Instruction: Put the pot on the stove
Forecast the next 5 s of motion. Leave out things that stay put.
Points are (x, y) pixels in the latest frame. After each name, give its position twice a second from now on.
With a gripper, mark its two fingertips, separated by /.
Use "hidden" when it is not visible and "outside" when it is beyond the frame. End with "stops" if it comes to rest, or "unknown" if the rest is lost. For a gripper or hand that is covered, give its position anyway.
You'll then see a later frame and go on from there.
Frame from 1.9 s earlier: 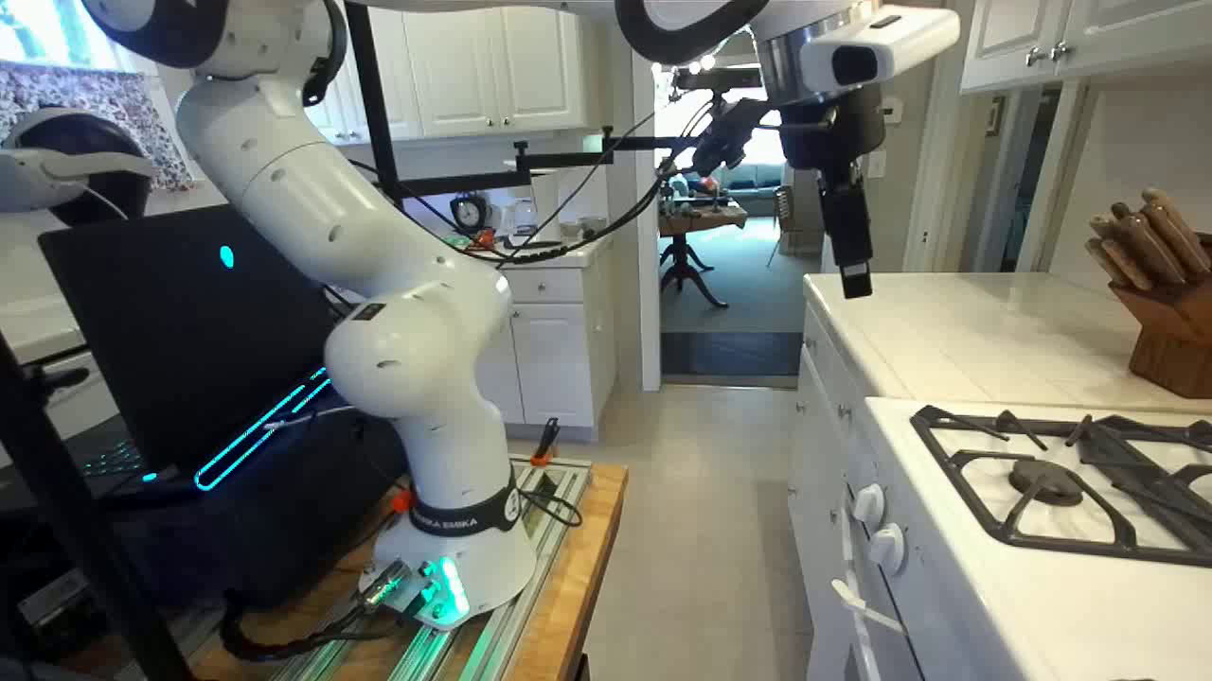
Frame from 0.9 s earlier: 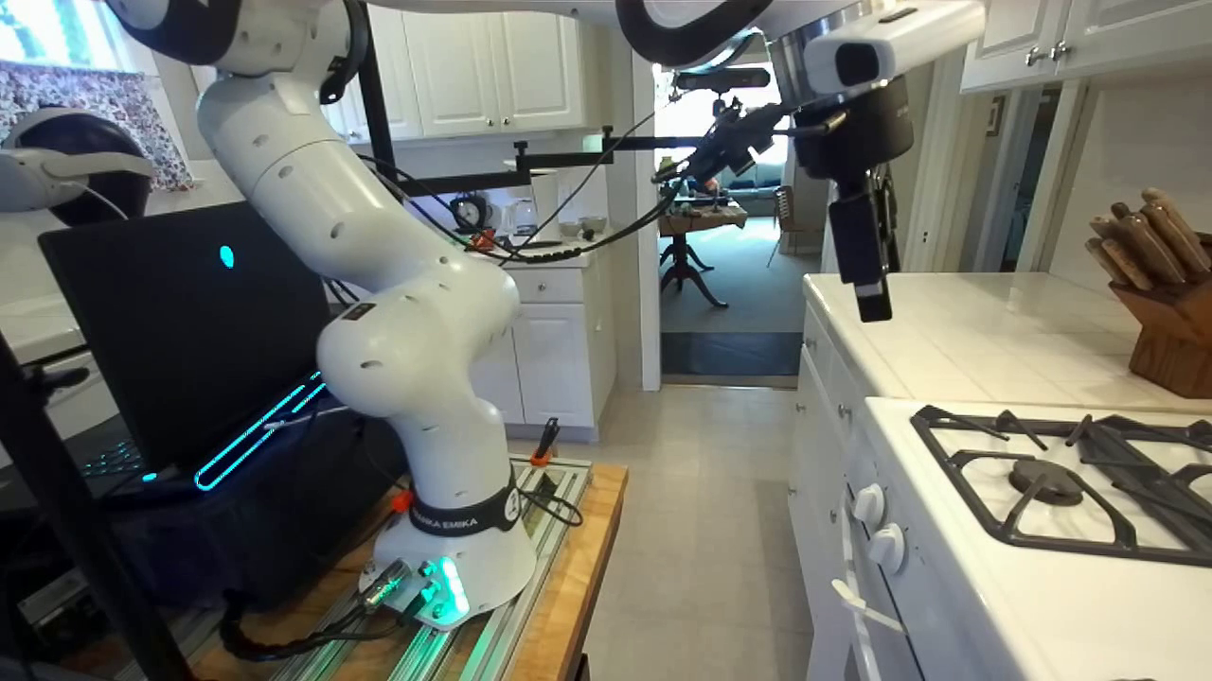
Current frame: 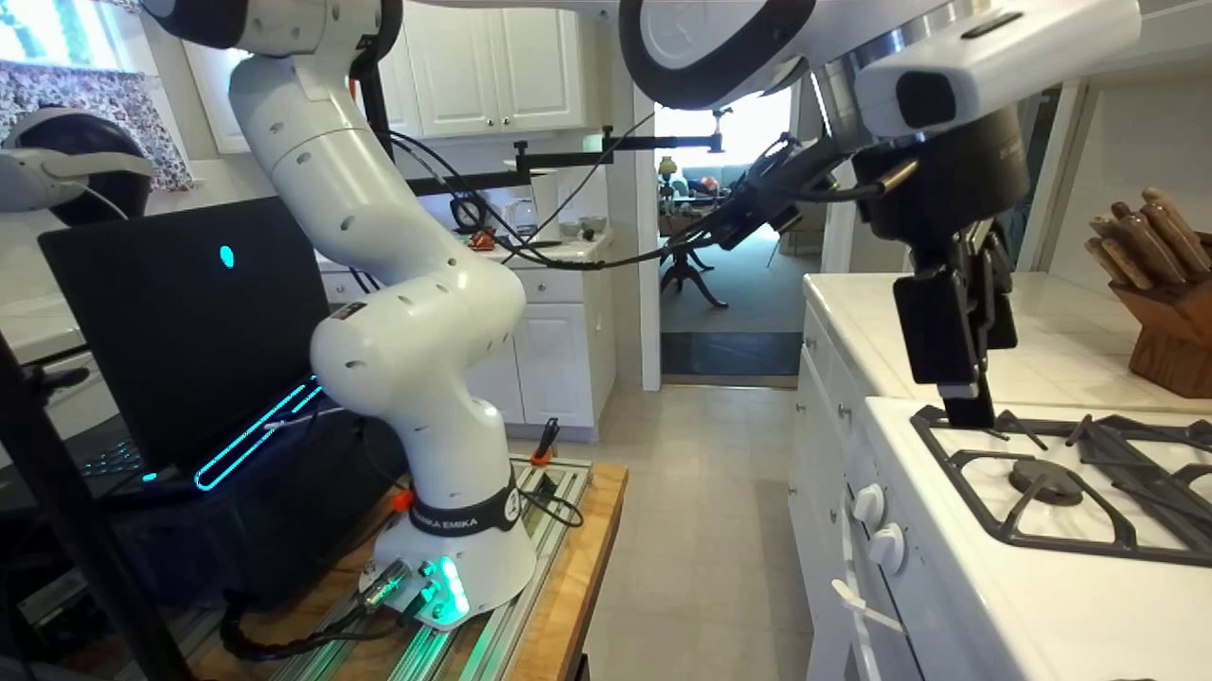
gripper: (976, 425)/(999, 353) (990, 454)/(1033, 373) outside outside outside outside outside outside outside outside outside

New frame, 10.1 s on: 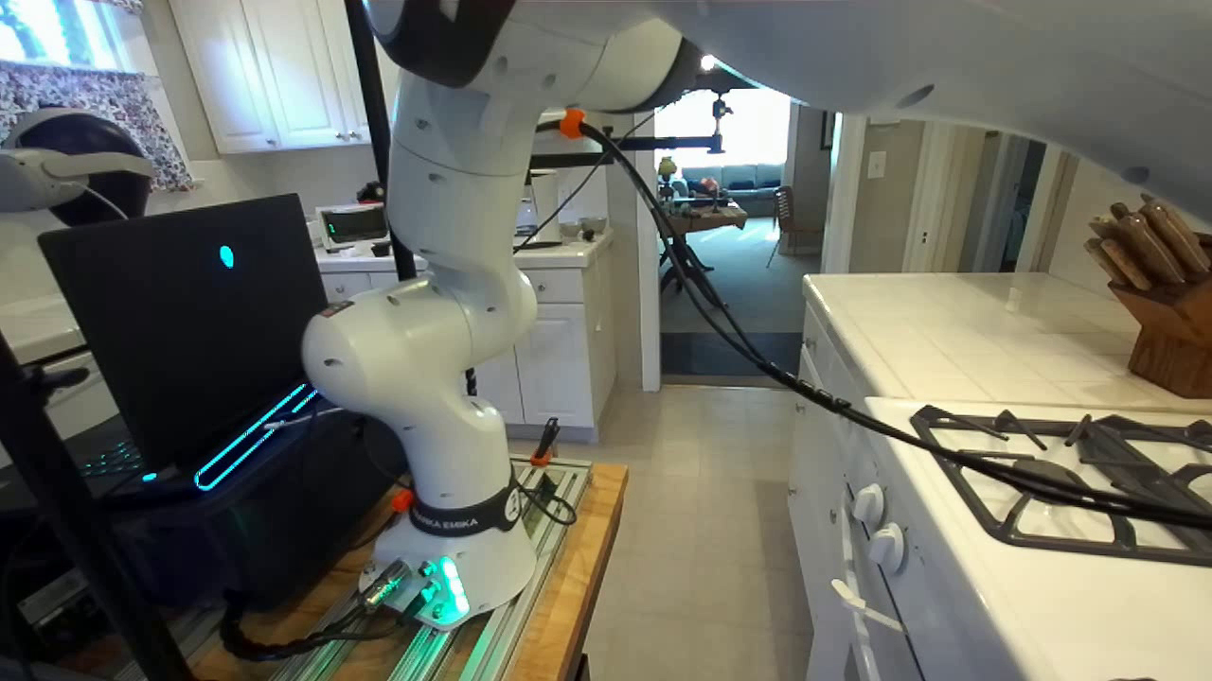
pot with black handle: hidden hidden hidden hidden hidden hidden hidden hidden hidden (1169, 647) (1161, 612)

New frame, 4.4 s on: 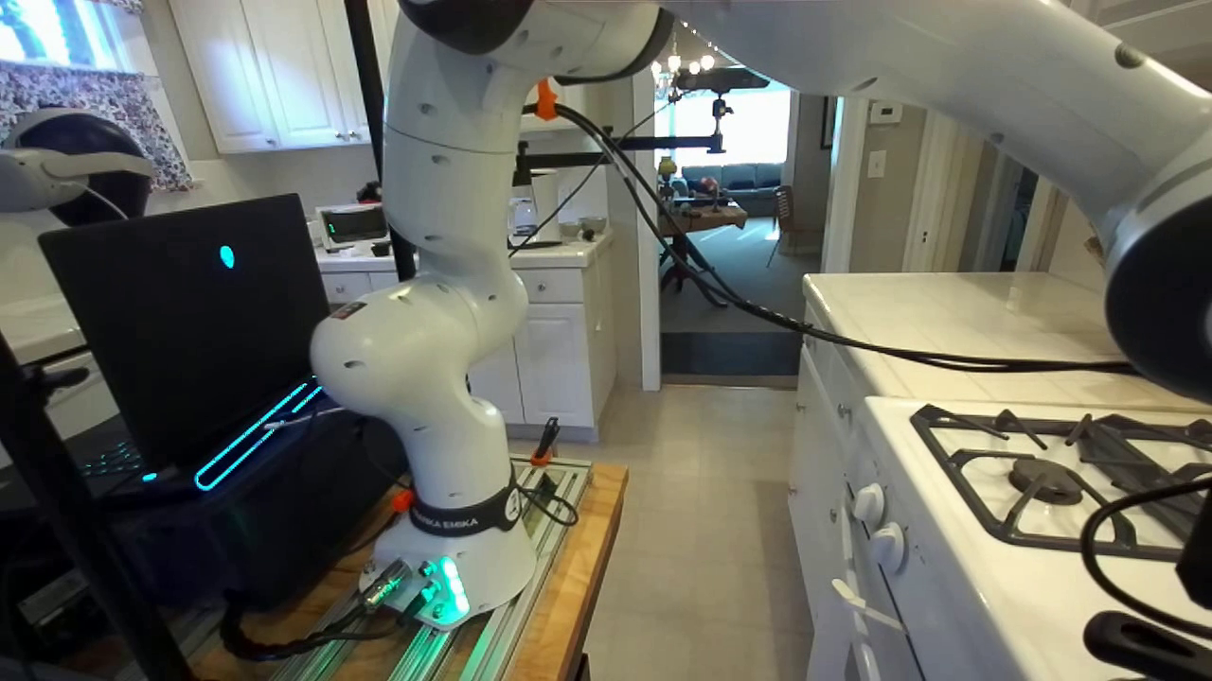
pot with black handle: (1170, 655) (1163, 619) (1155, 583) (1146, 568) (1139, 570) (1135, 561) (1131, 550) stops

